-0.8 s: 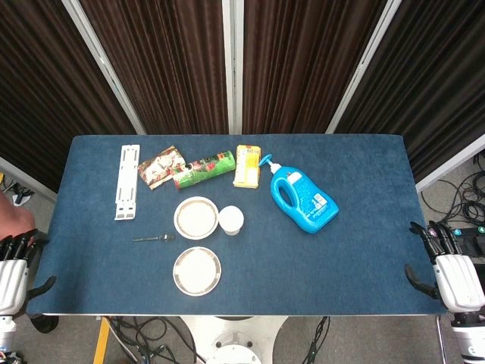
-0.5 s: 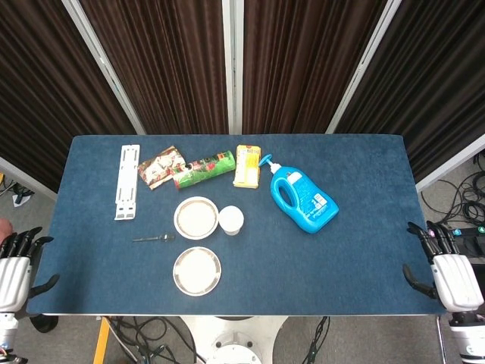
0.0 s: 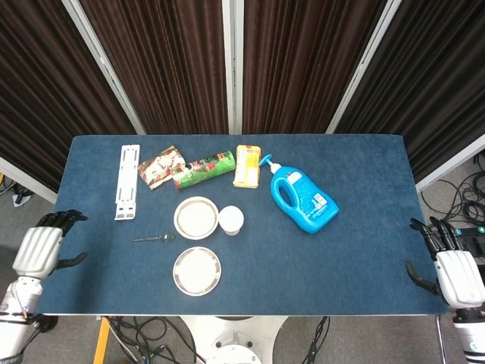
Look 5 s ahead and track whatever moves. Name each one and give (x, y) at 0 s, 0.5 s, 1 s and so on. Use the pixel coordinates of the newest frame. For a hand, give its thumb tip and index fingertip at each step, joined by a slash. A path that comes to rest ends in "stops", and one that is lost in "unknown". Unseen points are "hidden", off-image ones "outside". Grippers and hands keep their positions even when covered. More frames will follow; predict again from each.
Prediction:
metal spoon: (155, 239) (155, 239) (155, 239) (154, 239) (153, 239) (150, 237) (146, 232) (161, 214) (175, 207) (178, 209) (183, 214)
left hand: (86, 254)/(88, 218) (134, 245)/(136, 224) (139, 245)/(142, 230) (143, 246)/(146, 235) (143, 244)/(146, 237) (141, 242)/(144, 235) (138, 235)/(141, 228) (150, 215)/(155, 208) (166, 207)/(172, 200) (174, 208)/(181, 198) (180, 211)/(190, 200)
right hand: (407, 262)/(411, 220) (405, 257)/(409, 215) (405, 257)/(408, 215) (405, 257)/(408, 215) (407, 257)/(411, 216) (409, 258)/(413, 216) (411, 259)/(415, 217) (413, 258)/(417, 216) (415, 258)/(420, 215) (416, 258)/(421, 216) (418, 260)/(424, 217)

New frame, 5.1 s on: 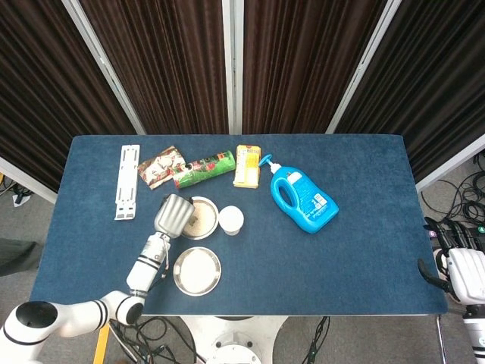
metal spoon: (184, 215) (178, 212) (183, 207) (199, 206) (214, 209) (218, 210) (220, 211) (218, 208) (203, 210) (188, 256) (193, 265)
left hand: (181, 212)/(192, 200) (166, 216)/(172, 206) (171, 212)/(175, 202) (188, 208)/(192, 199) (204, 209)/(211, 196) (211, 206)/(220, 189) (215, 206)/(225, 193) (212, 205)/(222, 189) (187, 212)/(193, 199) (181, 257)/(190, 244) (186, 266)/(198, 249)

